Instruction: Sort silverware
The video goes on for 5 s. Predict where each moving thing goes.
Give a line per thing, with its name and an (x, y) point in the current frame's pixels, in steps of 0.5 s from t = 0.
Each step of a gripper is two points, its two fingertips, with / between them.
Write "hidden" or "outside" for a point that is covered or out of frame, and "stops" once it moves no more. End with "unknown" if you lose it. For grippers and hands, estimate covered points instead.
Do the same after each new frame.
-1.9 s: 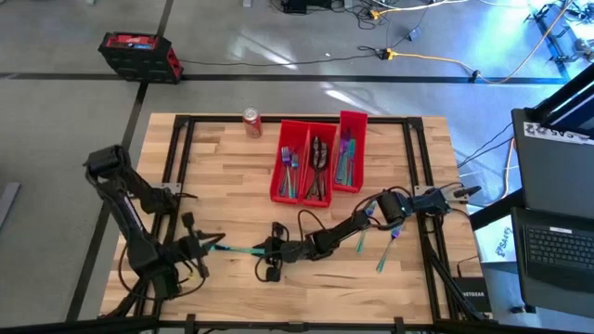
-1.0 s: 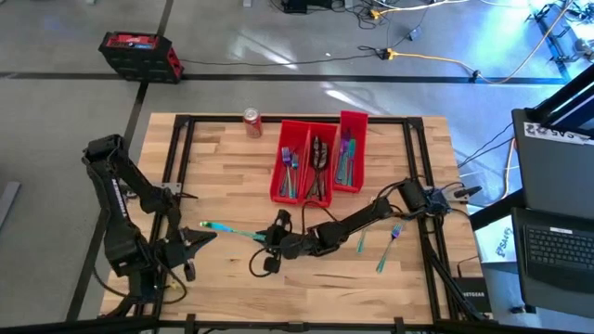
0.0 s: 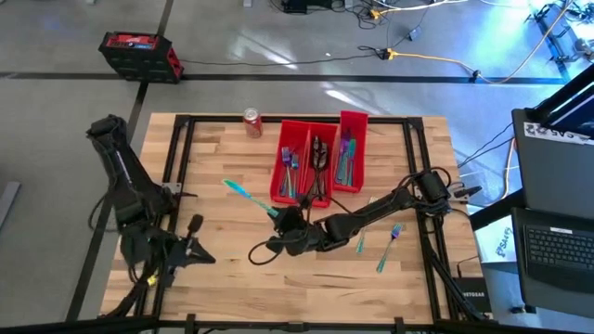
iridescent knife: (251, 198) (266, 187) (293, 178) (312, 170) (332, 161) (345, 155) (349, 151) (353, 148) (351, 145) (351, 148) (351, 149)
robot's left gripper: (216, 260)/(216, 260) (233, 247)/(233, 247) (241, 238)/(241, 238) (244, 233)/(244, 233) (244, 232)/(244, 232) stops
robot's right gripper: (269, 213)/(271, 209) (281, 205)/(284, 202) (307, 197)/(310, 195) (333, 184)/(337, 182) (343, 180)/(347, 179) (352, 174)/(356, 173) (364, 163)/(368, 163) (360, 161)/(364, 161) (354, 157)/(358, 157) (351, 154)/(355, 154) (350, 155)/(354, 155)

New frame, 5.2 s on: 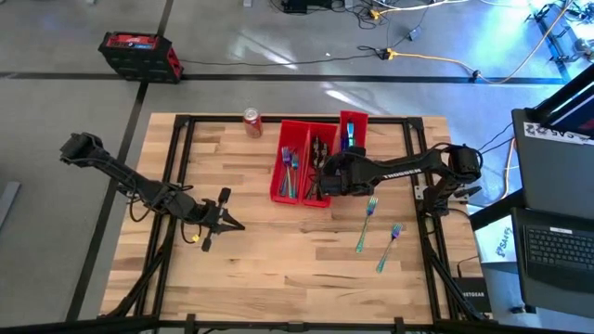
iridescent knife: (351, 149) (351, 155) (351, 161) stops
robot's left gripper: (245, 228)/(245, 228) (245, 228)/(245, 228) (245, 228)/(245, 228) (245, 228)/(245, 228) (251, 232)/(251, 232) (266, 241)/(266, 241) (306, 236)/(306, 236) (323, 229)/(323, 229) stops
robot's right gripper: (350, 155)/(354, 155) (350, 155)/(354, 155) (348, 155)/(355, 155) (353, 152)/(361, 152) (353, 177)/(360, 175) (349, 197)/(357, 194) (379, 198)/(384, 196) (385, 197)/(394, 192) (373, 203)/(384, 195) (374, 204)/(382, 196) (376, 192)/(383, 184)

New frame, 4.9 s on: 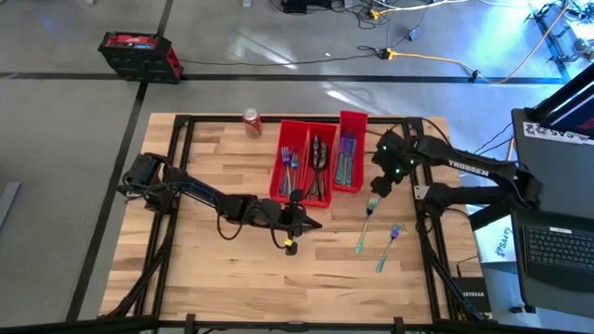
robot's right gripper: (372, 193)/(380, 186) (374, 199)/(379, 192) (370, 187)/(379, 182) (373, 180)/(385, 178) (367, 188)/(380, 187) (367, 194)/(379, 195) (370, 197)/(381, 198) (367, 199)/(377, 200) (366, 199)/(376, 199) stops

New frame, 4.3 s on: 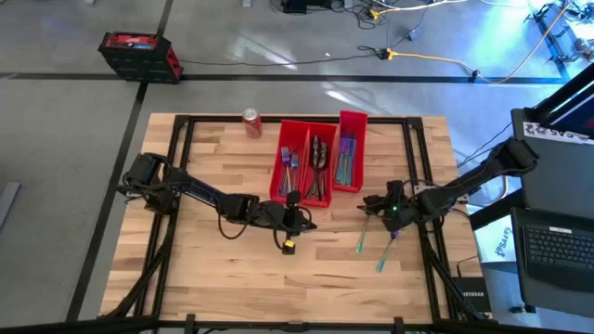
iridescent fork: (367, 225) (366, 225) (365, 225) (364, 225) (360, 232) (344, 229) (339, 228) stops
robot's left gripper: (317, 226)/(317, 226) (317, 226)/(317, 226) (317, 226)/(317, 226) (317, 226)/(317, 226) (317, 227)/(317, 227) (317, 234)/(317, 234) (317, 232)/(316, 235) (312, 236)/(312, 239) (309, 246)/(309, 249) (312, 236)/(312, 240) (312, 233)/(312, 237)
robot's right gripper: (364, 199)/(375, 198) (366, 199)/(372, 199) (370, 199)/(372, 199) (371, 200)/(371, 200) (364, 205)/(364, 205) (354, 204)/(354, 204) (354, 201)/(354, 201) (354, 202)/(354, 202) (358, 212)/(359, 212) stops

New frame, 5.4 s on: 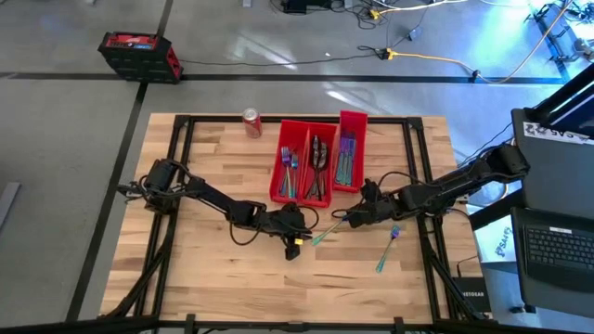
iridescent fork: (335, 227) (332, 229) (330, 229) (330, 228) (326, 225) (325, 222) (325, 220) (325, 217) (327, 215) (328, 214) (330, 212)
robot's left gripper: (312, 233)/(312, 237) (312, 232)/(313, 235) (312, 234)/(312, 237) (312, 234)/(312, 237) (312, 231)/(313, 234) (312, 231)/(313, 234) (310, 243)/(311, 246) (299, 246)/(300, 249) stops
robot's right gripper: (353, 210)/(358, 208) (348, 206)/(348, 205) (343, 215)/(343, 215) (351, 210)/(351, 210) (352, 212)/(352, 212) (352, 216)/(352, 216) (352, 217)/(352, 217) (353, 220)/(353, 220) stops

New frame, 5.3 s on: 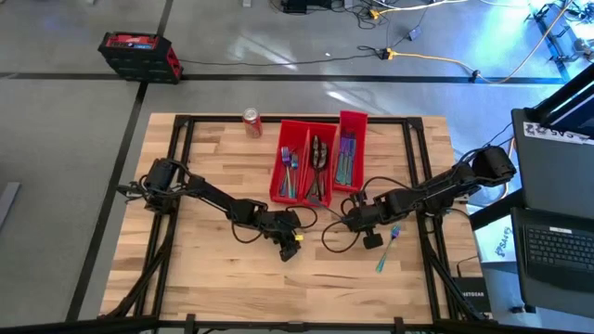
iridescent fork: (332, 212) (342, 224) (345, 236) (341, 232) (342, 234) (343, 236) (344, 237) (340, 232) (337, 227) (334, 223) (335, 222)
robot's left gripper: (300, 243)/(300, 246) (300, 244)/(300, 246) (298, 248)/(299, 250) (305, 246)/(307, 249) (313, 250)/(316, 254) (309, 255)/(320, 253) (309, 250)/(321, 243) (310, 245)/(322, 240) (311, 238)/(323, 233) (312, 231)/(323, 226) (316, 227)/(327, 222)

